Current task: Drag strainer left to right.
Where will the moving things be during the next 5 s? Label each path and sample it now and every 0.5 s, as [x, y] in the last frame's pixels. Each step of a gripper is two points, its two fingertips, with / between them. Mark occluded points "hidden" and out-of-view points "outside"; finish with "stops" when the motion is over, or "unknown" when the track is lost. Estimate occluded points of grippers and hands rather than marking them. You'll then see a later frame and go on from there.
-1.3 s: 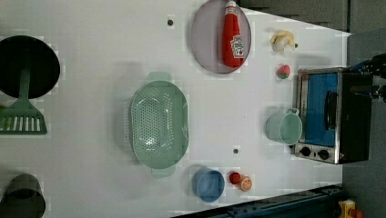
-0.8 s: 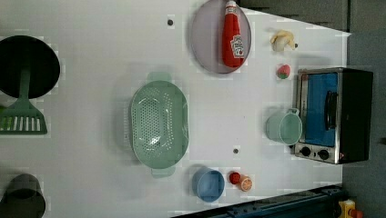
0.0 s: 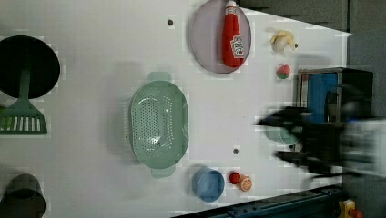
green oval strainer: [159, 125] [159, 125] [159, 125] [159, 125] [160, 124] [164, 122] [176, 120] [191, 120] [208, 117] [225, 114] [243, 115]
black robot gripper: [256, 124]/[274, 155] [212, 117]/[226, 148] [168, 110]/[177, 142] [160, 106]/[166, 137] [163, 104]/[167, 133] [170, 101]/[173, 129] [183, 104]/[186, 133] [196, 106]/[199, 133] [209, 102]/[213, 128] [228, 101]/[231, 126] [246, 100]/[249, 125]

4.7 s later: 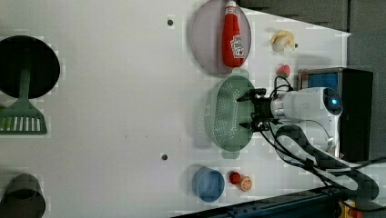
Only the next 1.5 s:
green oval strainer: [232, 113] [247, 116] [255, 116] [260, 116]
black robot gripper: [236, 100]/[239, 125] [249, 101]/[252, 125] [256, 102]/[259, 125] [262, 101]/[264, 125]

